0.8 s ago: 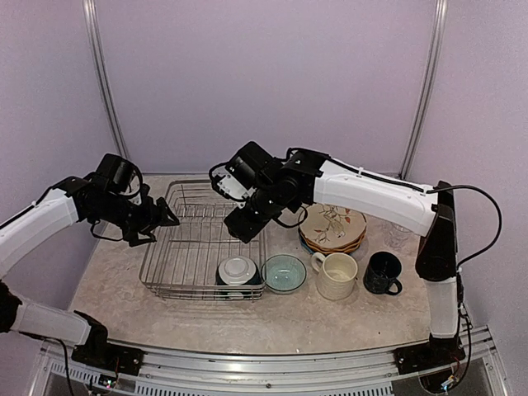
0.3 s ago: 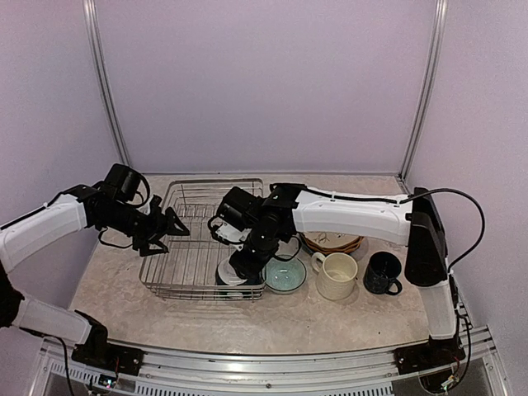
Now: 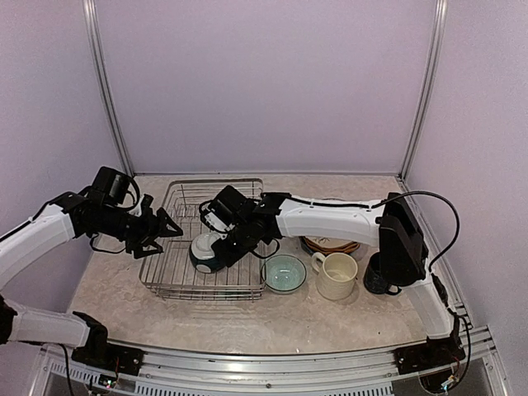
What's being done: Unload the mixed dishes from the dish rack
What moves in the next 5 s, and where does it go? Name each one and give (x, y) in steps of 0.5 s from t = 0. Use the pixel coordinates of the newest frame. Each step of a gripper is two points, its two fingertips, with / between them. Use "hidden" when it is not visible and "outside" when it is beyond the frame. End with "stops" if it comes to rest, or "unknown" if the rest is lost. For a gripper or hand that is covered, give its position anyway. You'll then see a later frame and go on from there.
dark teal and white bowl: (208, 252) (199, 252) (199, 252) (199, 252) (198, 251) (197, 250) (191, 247) (187, 242) (185, 241) (186, 245) (195, 243)
robot's left gripper: (163, 249)/(182, 232) (180, 242)/(197, 230) (178, 248)/(191, 240) (179, 251)/(189, 244) (180, 248)/(188, 243) (177, 247)/(189, 239) (173, 244)/(182, 238) (168, 239)/(177, 233) (163, 239)/(174, 233) (160, 245)/(175, 237) (156, 234)/(172, 224)
robot's right gripper: (219, 258)/(231, 249) (206, 235)/(232, 235) (200, 240)/(222, 251) (197, 240)/(222, 257) (198, 240)/(219, 255) (201, 238)/(216, 251) (196, 233)/(204, 244) (191, 226)/(195, 233) (190, 225)/(192, 230) (183, 231)/(183, 232) (188, 242)/(189, 242)

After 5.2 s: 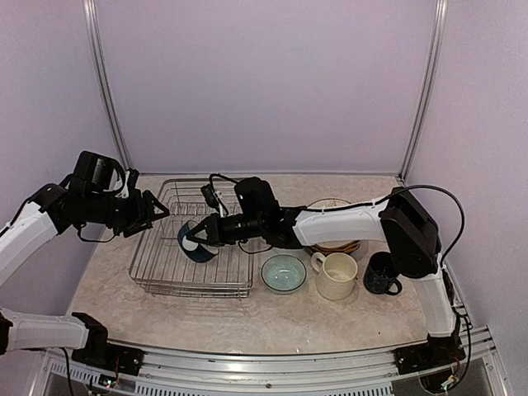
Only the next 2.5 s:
dark teal and white bowl: (198, 242) (211, 188) (278, 240) (280, 260) (283, 269) (285, 268)
robot's left gripper: (151, 223)/(168, 212) (142, 212)/(158, 201) (149, 202)/(166, 188) (149, 200)/(166, 185) (146, 197)/(168, 178) (124, 151)/(148, 131)
robot's right gripper: (188, 237)/(189, 237) (205, 189)/(206, 189) (267, 248)/(268, 247) (267, 270)/(267, 269) (264, 275)/(275, 263) (308, 180)/(344, 165)

